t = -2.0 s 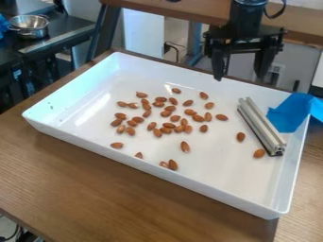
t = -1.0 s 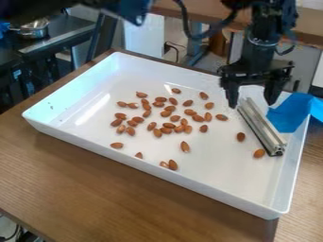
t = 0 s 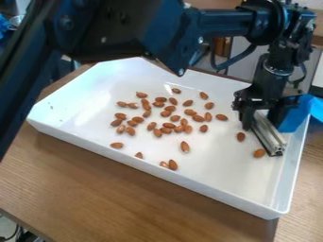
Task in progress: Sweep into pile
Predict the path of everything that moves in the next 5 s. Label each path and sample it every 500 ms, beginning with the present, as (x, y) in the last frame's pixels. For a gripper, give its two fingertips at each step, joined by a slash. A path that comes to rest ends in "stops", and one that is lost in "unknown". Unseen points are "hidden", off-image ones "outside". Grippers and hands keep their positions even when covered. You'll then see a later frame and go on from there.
aluminium bar: (261, 126) (250, 123) (227, 118) (196, 115) (155, 115) (115, 121) (106, 121) (162, 115) (236, 112) (265, 123) (277, 132)
brown almonds: (168, 120) (168, 120) (166, 120) (158, 121) (140, 126) (111, 128) (96, 126) stops
black robot gripper: (247, 130)/(274, 129) (238, 127)/(257, 123) (216, 121)/(234, 119) (186, 119)/(203, 116) (146, 119)/(164, 115) (105, 124)/(124, 119) (96, 125)/(115, 120) (150, 120)/(169, 116) (222, 117)/(242, 113) (251, 127)/(273, 124) (264, 135)/(286, 132)

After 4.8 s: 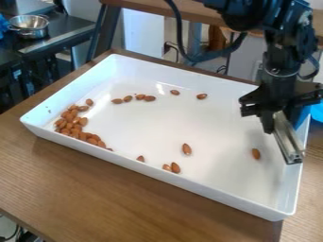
aluminium bar: (283, 130) (269, 136) (254, 141) (230, 145) (200, 148) (166, 145) (130, 137) (100, 133) (156, 121) (203, 112) (219, 111)
brown almonds: (96, 127) (96, 127) (95, 127) (95, 127) (94, 127) (90, 126) (85, 126) (80, 128) (83, 131) stops
white plastic tray: (174, 132) (174, 132) (174, 132) (174, 132) (174, 132) (174, 132) (174, 134) (175, 136) (175, 139) stops
black robot gripper: (269, 133)/(291, 130) (256, 138)/(278, 136) (243, 143)/(265, 141) (219, 146)/(241, 145) (189, 149)/(211, 148) (156, 144)/(177, 144) (120, 135)/(142, 137) (92, 130)/(113, 133) (146, 123)/(168, 123) (193, 117)/(214, 115) (209, 116)/(229, 114)

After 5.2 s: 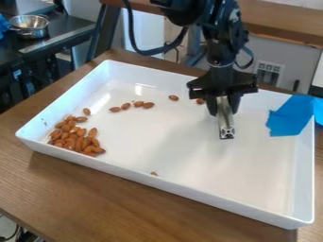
aluminium bar: (224, 111) (219, 113) (192, 108) (170, 107) (149, 105) (145, 106) (154, 107) (163, 109) (167, 125) (170, 145) (155, 146)
brown almonds: (85, 132) (85, 131) (85, 131) (83, 131) (81, 130) (80, 131) (79, 132) stops
black robot gripper: (213, 116)/(234, 114) (209, 118)/(228, 116) (184, 112)/(201, 110) (161, 111)/(177, 106) (138, 110)/(152, 103) (134, 111)/(149, 103) (142, 112)/(159, 105) (150, 114)/(169, 108) (155, 128)/(175, 125) (159, 145)/(180, 146) (145, 144)/(167, 146)

